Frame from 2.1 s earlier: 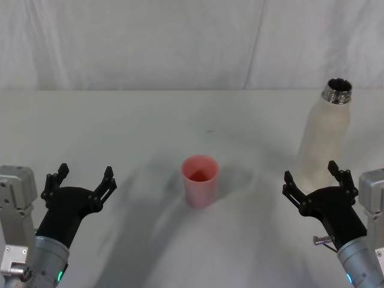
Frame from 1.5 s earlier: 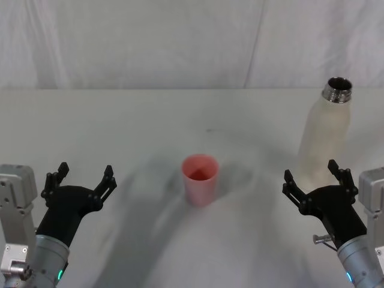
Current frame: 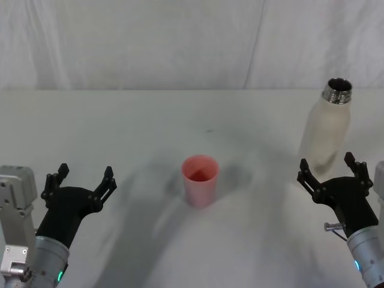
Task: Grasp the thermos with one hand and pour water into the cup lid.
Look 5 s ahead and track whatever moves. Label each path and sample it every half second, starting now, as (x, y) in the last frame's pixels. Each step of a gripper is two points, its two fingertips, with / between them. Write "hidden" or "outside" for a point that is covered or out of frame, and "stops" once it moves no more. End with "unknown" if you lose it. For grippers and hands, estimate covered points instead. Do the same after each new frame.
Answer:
cream thermos with steel neck: (325, 139) (325, 139) (325, 139) (325, 139) (325, 139) (324, 138) (324, 132) (323, 126) (321, 120) (313, 117) (305, 114)
robot's right gripper: (306, 149)/(349, 144) (310, 143)/(352, 139) (310, 134)/(351, 131) (306, 129)/(346, 126) (304, 125)/(344, 121) (304, 124)/(343, 121) (304, 124)/(342, 121) (303, 117)/(341, 113) (303, 107)/(342, 101) (295, 108)/(334, 97) (284, 107)/(323, 89)

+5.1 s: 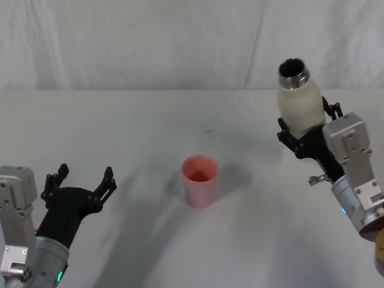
cream thermos with steel neck: (303, 113) (288, 120) (274, 127) (265, 135) (265, 142) (263, 142) (264, 141) (264, 139) stops
robot's right gripper: (281, 108)/(319, 89) (268, 120)/(302, 95) (254, 133)/(282, 103) (246, 141)/(270, 110) (247, 148)/(267, 117) (247, 149)/(265, 118) (248, 148)/(266, 117) (249, 147)/(267, 116) (246, 141)/(260, 110) (247, 143)/(258, 112) (248, 145)/(257, 114)

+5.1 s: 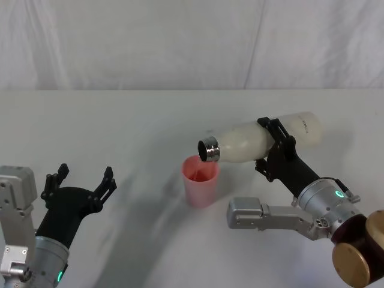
cream thermos with steel neck: (262, 138) (263, 138) (264, 137) (266, 136) (267, 135) (267, 134) (268, 133) (268, 133) (268, 134) (268, 132) (270, 130)
robot's right gripper: (248, 146)/(257, 115) (249, 146)/(258, 115) (251, 144)/(259, 113) (252, 145)/(260, 114) (254, 144)/(261, 113) (254, 143)/(261, 113) (254, 142)/(261, 112) (254, 142)/(261, 112) (254, 141)/(262, 110) (253, 141)/(261, 110) (250, 138)/(265, 106)

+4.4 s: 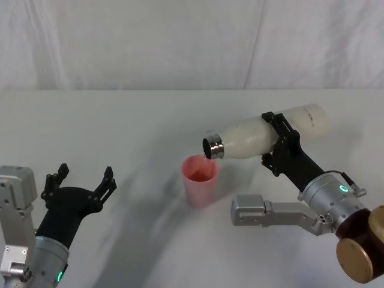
cream thermos with steel neck: (268, 133) (270, 131) (273, 129) (276, 126) (280, 124) (285, 122) (296, 123) (308, 128) (317, 131) (323, 133) (323, 133)
robot's right gripper: (254, 141)/(261, 110) (250, 139)/(264, 107) (253, 134)/(276, 103) (260, 130)/(290, 101) (263, 128)/(294, 101) (263, 128)/(295, 101) (277, 121)/(313, 101) (290, 121)/(327, 108) (299, 121)/(337, 112) (306, 119)/(343, 114) (305, 119)/(342, 114)

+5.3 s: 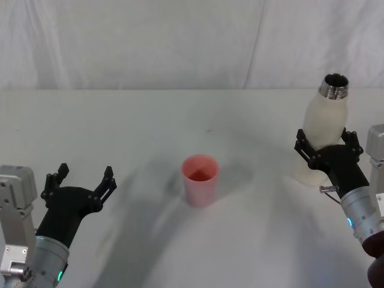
robot's right gripper: (303, 119)/(340, 114) (303, 120)/(340, 114) (303, 120)/(340, 114) (302, 120)/(341, 114) (302, 119)/(342, 114) (306, 120)/(345, 115) (311, 127)/(352, 121) (316, 139)/(358, 133) (299, 158)/(339, 149) (287, 169)/(326, 159) (280, 168)/(319, 158)

